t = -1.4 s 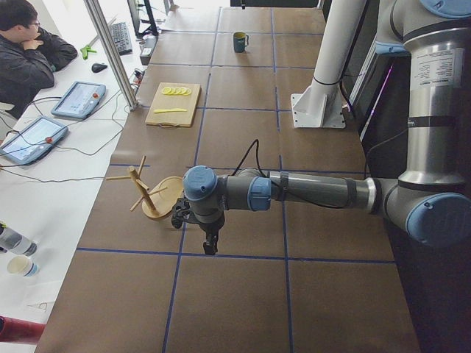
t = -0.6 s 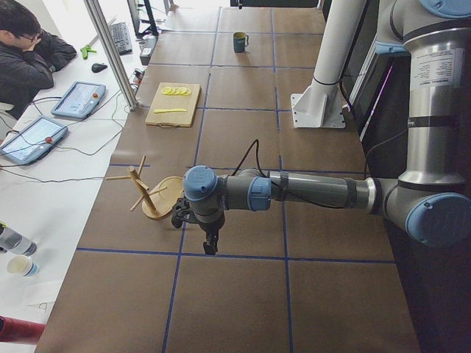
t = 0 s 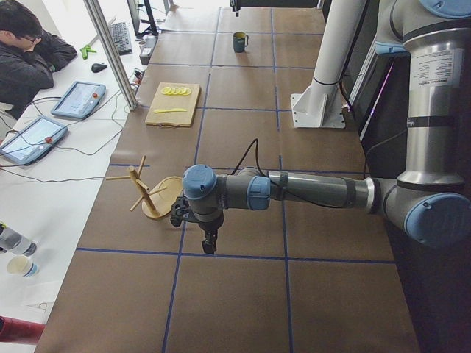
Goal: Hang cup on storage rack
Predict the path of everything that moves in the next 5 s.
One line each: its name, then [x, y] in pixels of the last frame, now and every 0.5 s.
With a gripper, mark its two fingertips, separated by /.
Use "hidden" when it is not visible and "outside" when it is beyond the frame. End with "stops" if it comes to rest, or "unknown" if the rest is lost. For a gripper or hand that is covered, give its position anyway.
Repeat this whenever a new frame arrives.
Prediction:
dark teal cup with yellow interior: [240, 42] [240, 42] [240, 42] [240, 42] [239, 41] [238, 40] [237, 54] [235, 67] [234, 79] [235, 89] [235, 98]
right gripper: [237, 17]/[237, 15] [238, 25]/[238, 22] [239, 33]/[239, 29] [239, 36]/[239, 33] [238, 35]/[238, 32] [238, 35]/[238, 32] [237, 48]/[237, 45] [237, 62]/[237, 59] [236, 74]/[238, 71] [236, 81]/[242, 78] [235, 88]/[245, 85]

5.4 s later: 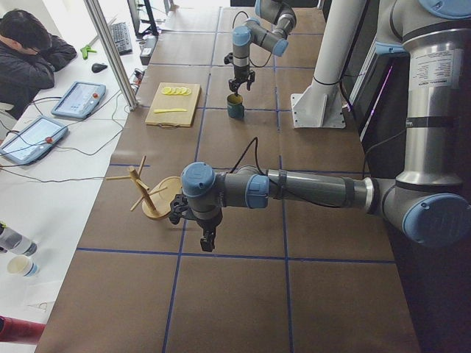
left gripper: [206, 251]/[210, 249] [205, 249]/[209, 248] [205, 248]/[208, 247] [202, 246]/[206, 245] [197, 242]/[201, 241] [187, 227]/[192, 228] [186, 203]/[191, 204] [196, 167]/[200, 169] [211, 147]/[214, 148] [227, 133]/[228, 131] [243, 118]/[243, 114]
right gripper: [235, 93]/[249, 90] [227, 64]/[235, 62] [219, 35]/[222, 33] outside outside outside outside outside outside outside outside

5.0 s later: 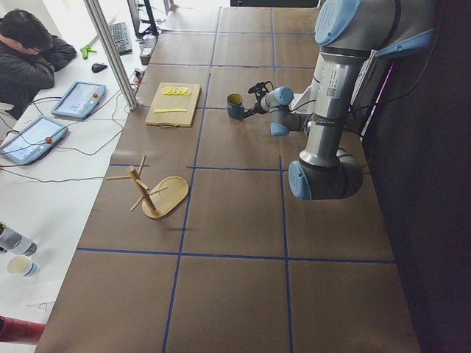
dark teal cup with yellow interior: [235, 106] [235, 106] [235, 106] [235, 106] [234, 105] [232, 104] [228, 98] [219, 94] [199, 93] [179, 94] [168, 107]
left gripper: [244, 118]/[243, 114] [240, 116]/[240, 111] [237, 115]/[237, 110] [234, 115]/[234, 110] [236, 114]/[236, 111] [237, 112]/[236, 109] [235, 105]/[235, 101] [226, 99]/[226, 95] [205, 96]/[204, 92] [184, 94]/[184, 90] [174, 104]/[175, 101]

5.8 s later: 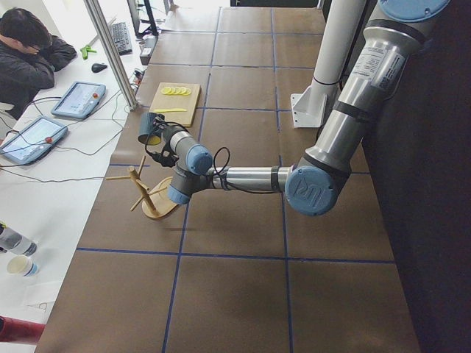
dark teal cup with yellow interior: [150, 129] [151, 139] [152, 149] [152, 160] [148, 162] stops
left gripper: [157, 121]/[159, 119] [158, 131]/[160, 129] [159, 142]/[161, 140] [160, 152]/[163, 150] [157, 156]/[160, 154] [157, 158]/[160, 155] [164, 155]/[168, 153] [171, 153]/[176, 150] [181, 163]/[187, 161] [192, 177]/[200, 177] [185, 215]/[191, 216]

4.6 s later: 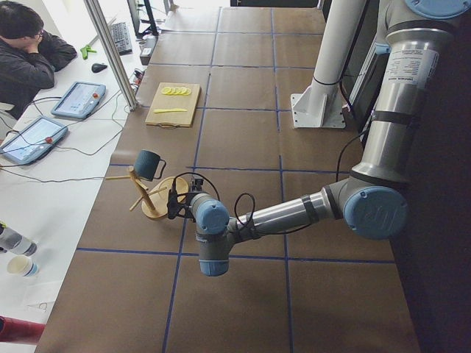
left gripper: [194, 179]/[202, 179] [183, 223]/[189, 223] [174, 264]/[177, 265] [175, 268]/[179, 269] [176, 273]/[181, 274] [191, 269]/[195, 268] [210, 263]/[212, 261] [222, 261]/[223, 258] [222, 265]/[223, 262] [222, 269]/[223, 266] [222, 270]/[223, 267]

